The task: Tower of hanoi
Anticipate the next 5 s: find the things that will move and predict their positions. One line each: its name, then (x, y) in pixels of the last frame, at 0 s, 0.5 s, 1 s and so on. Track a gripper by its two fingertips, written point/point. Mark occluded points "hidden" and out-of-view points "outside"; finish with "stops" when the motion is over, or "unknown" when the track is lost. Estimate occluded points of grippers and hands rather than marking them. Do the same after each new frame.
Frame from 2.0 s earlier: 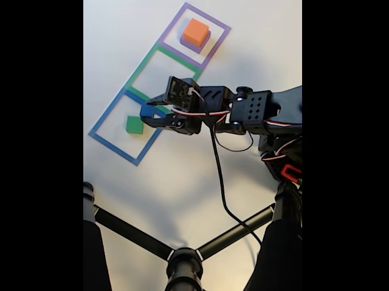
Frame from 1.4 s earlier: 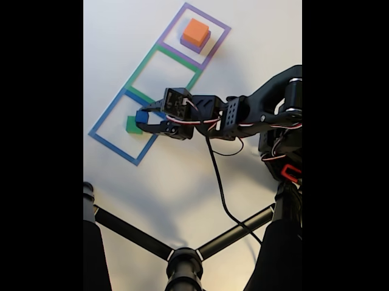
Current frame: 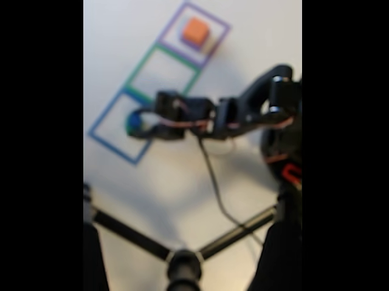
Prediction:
black robot gripper: (133, 113)/(129, 131) (125, 109)/(121, 145) (117, 84)/(113, 104) (187, 47)/(182, 59) (240, 4)/(229, 17) (237, 0)/(206, 16) (228, 1)/(191, 26) (223, 8)/(182, 41) (219, 17)/(180, 50) (213, 21)/(176, 55) (208, 20)/(172, 55)

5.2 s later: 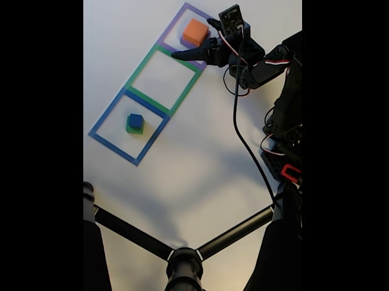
orange cube: (196, 32) (196, 32) (195, 33) (195, 32) (191, 32) (187, 29) (181, 14) (190, 13) (189, 36) (175, 59) (170, 68)
black robot gripper: (207, 20)/(171, 55) (205, 23)/(170, 57) (204, 24)/(174, 48) (203, 24)/(179, 41) (200, 25)/(178, 40) (196, 21)/(175, 36) (192, 6)/(170, 24) (202, 5)/(181, 26) (202, 27)/(181, 50) (185, 49)/(166, 70) (177, 58)/(161, 78)

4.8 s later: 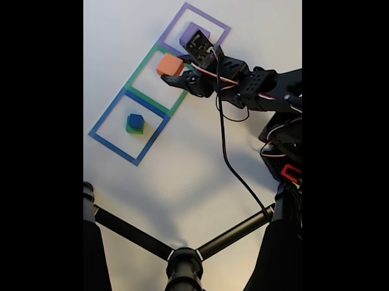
orange cube: (170, 67) (169, 70) (169, 72) (169, 76) stops
black robot gripper: (178, 57)/(161, 76) (175, 60)/(160, 79) (176, 62)/(160, 81) (175, 66)/(159, 89) (167, 56)/(150, 83) (176, 49)/(165, 64) (198, 41)/(193, 54) (211, 57)/(207, 68) (194, 71)/(185, 100) (174, 80)/(166, 121) (156, 89)/(149, 139)

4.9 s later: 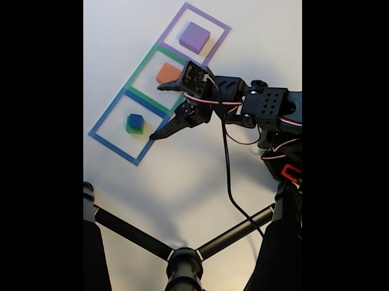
small blue cube: (136, 121) (136, 121) (136, 121) (136, 121) (136, 121) (136, 121) (136, 121) (136, 121) (136, 122) (133, 122) (132, 87)
black robot gripper: (157, 88)/(150, 138) (150, 95)/(145, 144) (143, 102)/(140, 150) (138, 106)/(136, 154) (135, 108)/(132, 154) (132, 110)/(128, 146) (132, 111)/(127, 139) (132, 113)/(128, 132) (133, 113)/(129, 131) (130, 114)/(126, 130) (134, 78)/(127, 96)

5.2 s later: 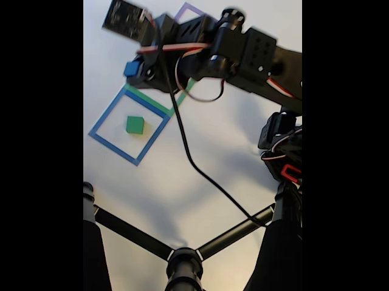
small blue cube: (132, 69) (213, 12) (228, 3) (217, 8) (207, 12) (204, 16) (200, 22) (200, 26) (199, 29) stops
black robot gripper: (137, 59)/(128, 79) (222, 5)/(202, 24) (235, 0)/(217, 11) (223, 3)/(207, 13) (214, 7)/(198, 16) (209, 11)/(195, 19) (205, 16)/(192, 25) (205, 21)/(191, 29) (203, 22)/(188, 32) (198, 21)/(179, 35) (211, 14)/(190, 37)

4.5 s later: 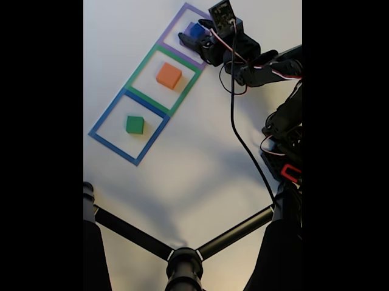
black robot gripper: (198, 21)/(179, 35) (211, 14)/(190, 37) (225, 7)/(202, 40) (222, 25)/(203, 56) (216, 50)/(203, 75) (205, 72)/(197, 94) (179, 85)/(172, 118) (154, 98)/(146, 141) (148, 99)/(142, 145) (141, 101)/(136, 147) (139, 105)/(135, 152)

